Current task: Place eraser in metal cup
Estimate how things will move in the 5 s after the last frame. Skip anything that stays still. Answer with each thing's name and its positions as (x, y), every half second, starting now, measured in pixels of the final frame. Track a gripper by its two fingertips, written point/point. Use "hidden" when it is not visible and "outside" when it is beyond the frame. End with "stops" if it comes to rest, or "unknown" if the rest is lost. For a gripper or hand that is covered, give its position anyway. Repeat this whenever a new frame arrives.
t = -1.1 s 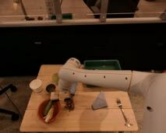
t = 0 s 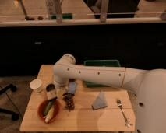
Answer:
wooden eraser with black felt: (57, 94) (55, 91) (53, 88) (52, 87) (49, 87) (50, 87) (50, 87) (50, 86) (50, 86) (51, 85) (51, 84)
robot's right gripper: (57, 91)/(57, 89) (54, 88)/(54, 87) (52, 85)/(51, 84) (51, 85)/(49, 84) (48, 85)/(47, 84) (49, 84)/(47, 83) (49, 85)/(47, 84) (50, 85)/(47, 83) (54, 87)/(45, 80) (53, 86)/(47, 81) (54, 85)/(47, 80)

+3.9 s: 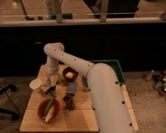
robot's right gripper: (53, 87)/(45, 80) (53, 85)/(47, 81) (54, 86)/(47, 80) (53, 84)/(50, 81) (54, 84)/(50, 80) (51, 82)/(51, 81) (51, 82)/(50, 81) (51, 83)/(50, 82) (53, 86)/(48, 81) (56, 88)/(46, 77) (55, 88)/(45, 78)

